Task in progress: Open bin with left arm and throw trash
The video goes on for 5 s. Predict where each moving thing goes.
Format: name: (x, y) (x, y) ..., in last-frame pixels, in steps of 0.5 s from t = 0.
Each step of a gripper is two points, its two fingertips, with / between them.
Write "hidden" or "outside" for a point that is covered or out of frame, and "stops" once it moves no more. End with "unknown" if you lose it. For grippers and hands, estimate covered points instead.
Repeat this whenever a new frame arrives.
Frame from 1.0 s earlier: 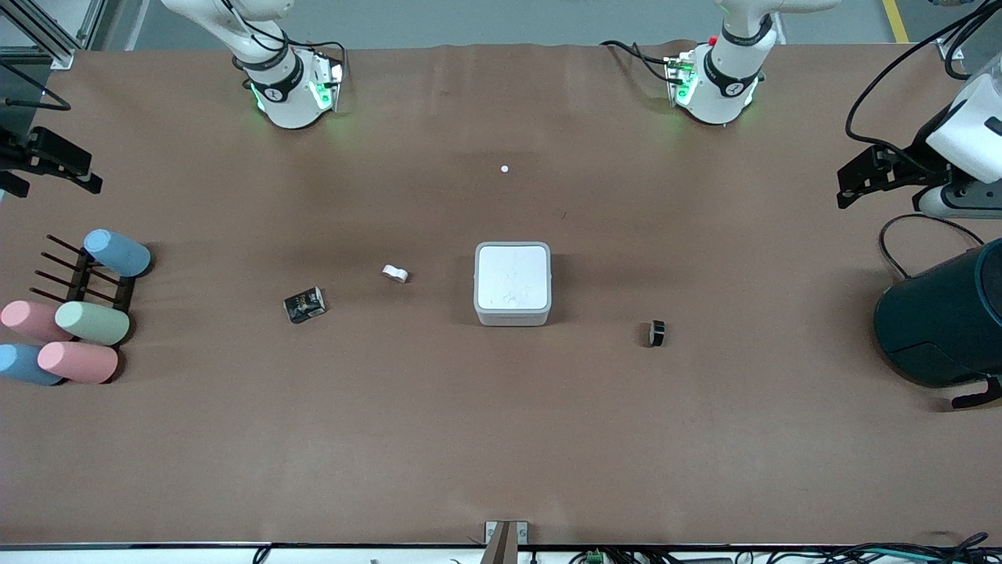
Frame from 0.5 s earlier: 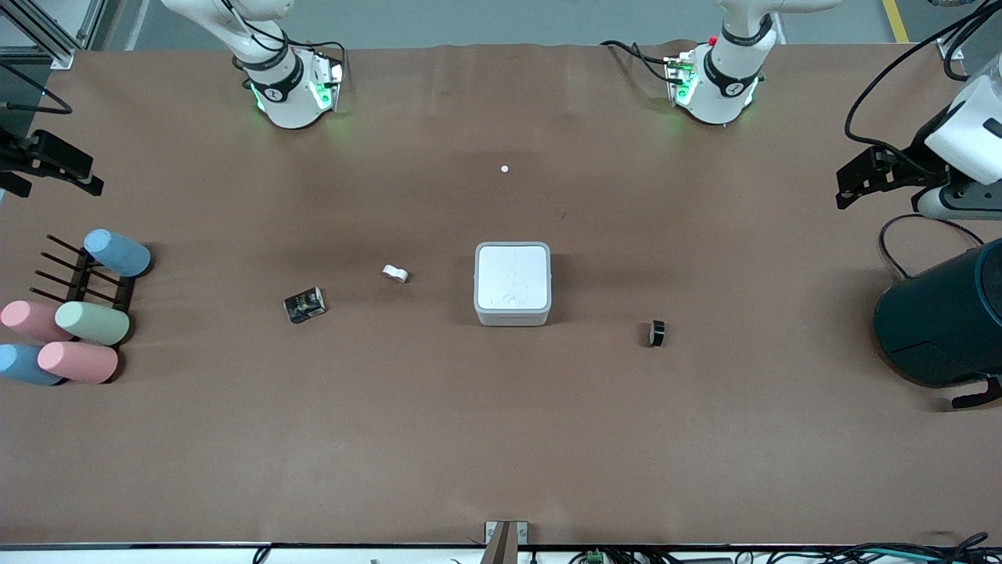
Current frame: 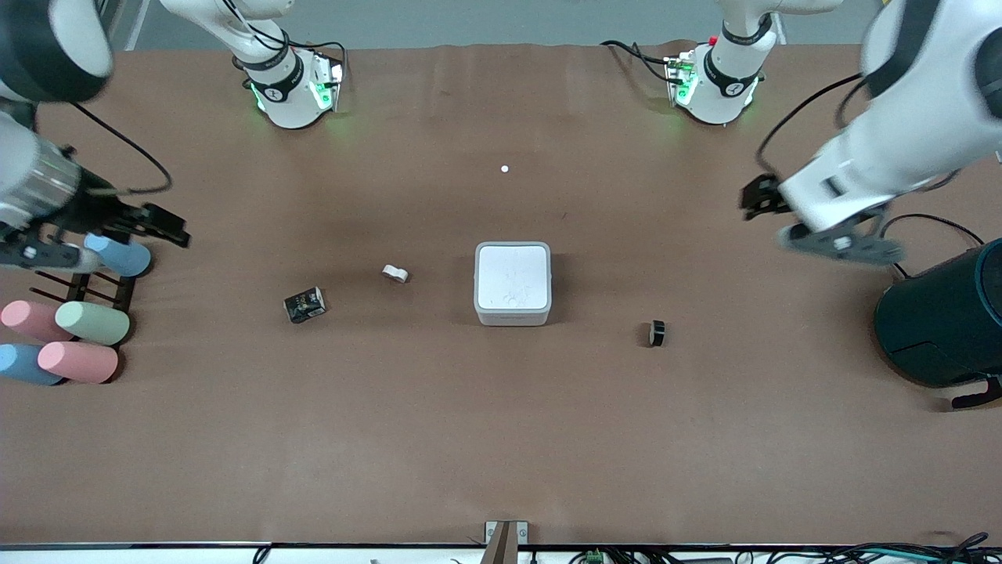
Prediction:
black printed box: (305, 304) (305, 304) (305, 304) (305, 304) (314, 308) (333, 318) (430, 302) (491, 290) (512, 287) stops
small black ridged trash piece: (656, 332) (656, 332) (656, 332) (656, 332) (656, 332) hidden hidden hidden hidden (590, 315) (552, 307)
robot's left gripper: (749, 215)/(806, 226) (588, 278)/(598, 281) (513, 298)/(514, 298) (509, 304)/(509, 304) (550, 304)/(552, 305) (650, 324)/(674, 328) (632, 328)/(664, 334) (637, 327)/(666, 333) (646, 330)/(656, 332) (598, 327)/(608, 329) (536, 304)/(546, 305)
robot's right gripper: (130, 238)/(184, 241) (234, 272)/(274, 283) (282, 285)/(312, 307) (290, 289)/(316, 312) (298, 296)/(311, 308) (324, 310)/(335, 322) (448, 294)/(457, 306) (489, 278)/(506, 295) (461, 256)/(490, 289) (375, 272)/(401, 306) (395, 241)/(414, 276)

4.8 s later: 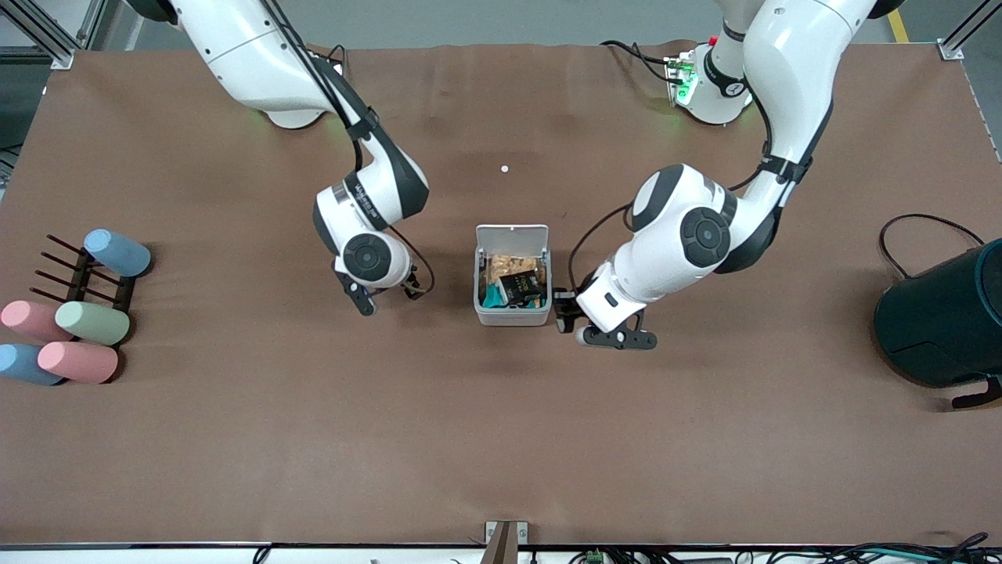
small white trash piece: hidden hidden hidden hidden (416, 310) (458, 283) (487, 267) stops
small black ridged trash piece: (565, 313) (536, 300) (523, 295) (531, 298) stops
robot's left gripper: (557, 315)/(567, 316) (520, 297)/(530, 297) (515, 297)/(525, 296) (518, 304)/(546, 302) (516, 296)/(558, 293) (598, 314)/(647, 307) (711, 288)/(767, 282) (803, 210)/(869, 208) (831, 191)/(896, 188) stops
robot's right gripper: (392, 250)/(414, 284) (392, 244)/(409, 279) (387, 255)/(401, 288) (395, 271)/(398, 280) (409, 300)/(412, 308) (467, 279)/(472, 287) (493, 254)/(502, 264) (480, 249)/(500, 276) (393, 265)/(412, 301) (176, 240)/(211, 272) (45, 174)/(103, 170)

